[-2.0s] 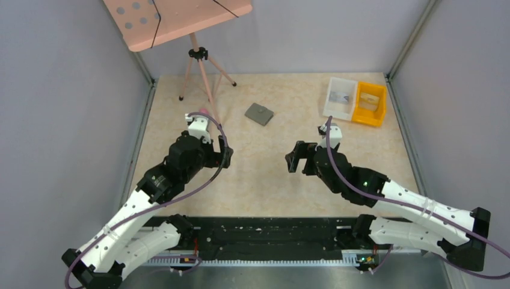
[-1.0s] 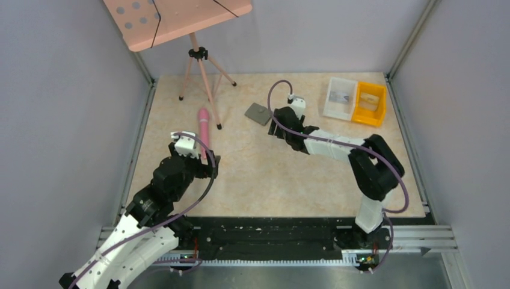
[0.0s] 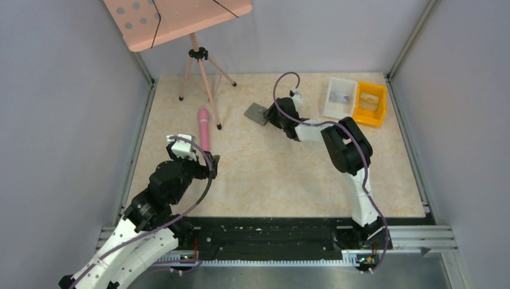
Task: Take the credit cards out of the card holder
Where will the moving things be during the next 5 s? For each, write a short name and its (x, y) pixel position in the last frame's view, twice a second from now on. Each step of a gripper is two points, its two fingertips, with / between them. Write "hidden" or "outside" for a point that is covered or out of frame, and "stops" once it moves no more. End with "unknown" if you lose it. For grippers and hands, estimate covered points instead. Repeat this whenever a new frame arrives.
grey card holder: (257, 113) (256, 113) (256, 113) (256, 113) (256, 113) (256, 113) (256, 113) (260, 121) (277, 150) (295, 180) (296, 182)
robot's left gripper: (196, 151)/(218, 155) (195, 151)/(218, 155) (199, 152)/(221, 156) (198, 153)/(220, 157) (197, 153)/(218, 157) (194, 153)/(216, 156) (194, 153)/(216, 156) (193, 153)/(215, 156) (207, 158)/(227, 159) (215, 159)/(234, 160) (213, 160)/(232, 161)
robot's right gripper: (264, 114)/(270, 119) (268, 118)/(268, 118) (278, 131)/(278, 131) (271, 121)/(276, 124) (267, 111)/(273, 115) (266, 109)/(271, 113) (265, 110)/(269, 113) (270, 118)/(270, 118) (293, 148)/(293, 148) (309, 175)/(310, 176) (310, 161)/(316, 162)

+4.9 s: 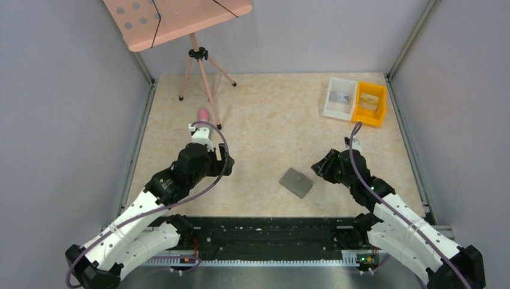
grey card holder: (296, 182) (296, 182) (296, 182) (296, 182) (291, 181) (279, 177) (270, 174) (270, 176) (267, 178) (264, 180) (260, 181)
robot's left gripper: (213, 160)/(233, 160) (209, 162)/(228, 161) (207, 161)/(225, 160) (208, 162)/(226, 161) (210, 165)/(228, 163) (226, 177)/(242, 175) (246, 177)/(259, 175) (257, 175)/(262, 174) (260, 174)/(260, 174) (254, 179)/(254, 179) (252, 178)/(252, 178)
robot's right gripper: (313, 166)/(318, 169) (291, 173)/(298, 172) (293, 178)/(301, 176) (294, 179)/(299, 177) (294, 177)/(294, 177) (282, 173)/(282, 173) (274, 170)/(274, 170) (272, 173)/(272, 173) (274, 175)/(274, 175) (281, 177)/(282, 177) (266, 182)/(276, 181)

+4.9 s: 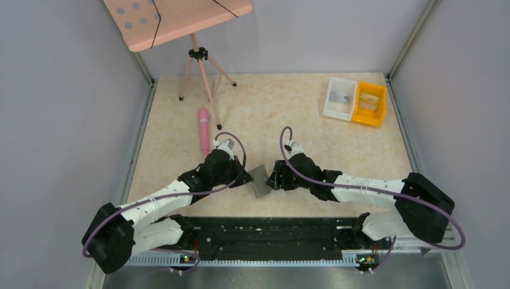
grey card holder: (261, 181) (259, 181) (258, 182) (259, 182) (263, 183) (269, 185) (273, 183) (273, 182) (270, 185) (275, 185) (275, 185)
robot's left gripper: (252, 178)/(252, 178) (252, 178)/(252, 178) (251, 179)/(251, 179) (250, 179)/(250, 179) (250, 180)/(250, 180) (247, 182)/(253, 180) (248, 180)/(261, 177) (251, 182)/(264, 180) (256, 182)/(268, 180) (253, 183)/(264, 181) (253, 183)/(263, 181)
robot's right gripper: (267, 182)/(276, 181) (258, 178)/(267, 177) (262, 178)/(263, 178) (267, 177)/(267, 177) (281, 182)/(281, 182) (286, 180)/(286, 180) (283, 177)/(283, 177) (281, 176)/(281, 176) (286, 178)/(286, 178) (300, 185)/(300, 185) (305, 187)/(305, 187)

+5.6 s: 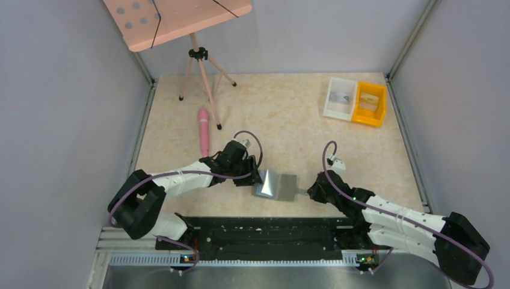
robot's left gripper: (254, 184)/(262, 182) (253, 184)/(261, 182) (259, 183)/(265, 182) (263, 183)/(268, 182) (275, 185)/(280, 184) (280, 187)/(285, 186) (276, 184)/(281, 183) (256, 182)/(264, 181) (244, 180)/(251, 179) (248, 183)/(255, 180) (247, 185)/(254, 183)
robot's right gripper: (309, 190)/(309, 190) (309, 188)/(309, 188) (296, 175)/(300, 176) (282, 170)/(288, 172) (275, 165)/(279, 166) (280, 177)/(282, 178) (283, 176)/(285, 176) (292, 183)/(293, 184) stops

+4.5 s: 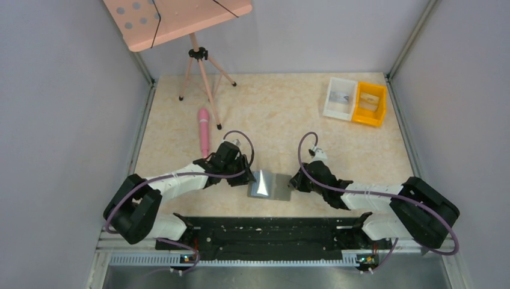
robot's left gripper: (247, 183)/(255, 180) (247, 185)/(254, 183) (250, 187)/(256, 185) (252, 188)/(258, 187) (258, 183)/(262, 181) (257, 181)/(261, 179) (242, 185)/(250, 183) (241, 190)/(251, 188) (243, 194)/(252, 191) (247, 191)/(254, 189) (249, 189)/(255, 187)
robot's right gripper: (291, 180)/(292, 180) (291, 180)/(291, 180) (291, 180)/(291, 180) (288, 176)/(292, 177) (276, 165)/(283, 165) (281, 172)/(286, 172) (284, 178)/(289, 178) (285, 178)/(288, 178) (284, 178)/(288, 178) (282, 173)/(288, 173) (272, 169)/(279, 169)

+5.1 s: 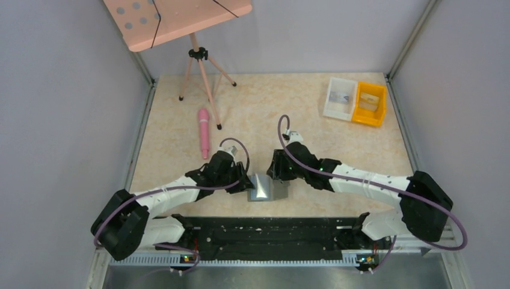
grey card holder: (268, 188) (269, 188) (269, 187) (274, 190) (281, 191) stops
robot's left gripper: (248, 188)/(254, 187) (224, 178)/(233, 174) (220, 182)/(232, 177) (236, 189)/(247, 186) (242, 190)/(252, 187) (249, 185)/(257, 183) (258, 188)/(263, 186) (265, 187)/(270, 186) (266, 188)/(271, 187) (272, 190)/(276, 189) (255, 179)/(260, 178)
robot's right gripper: (267, 172)/(276, 171) (256, 182)/(271, 180) (260, 181)/(270, 180) (272, 182)/(275, 183) (284, 184)/(285, 184) (278, 182)/(280, 182) (280, 177)/(285, 177) (291, 179)/(296, 179) (280, 166)/(283, 167) (275, 168)/(278, 168) (268, 180)/(279, 180)

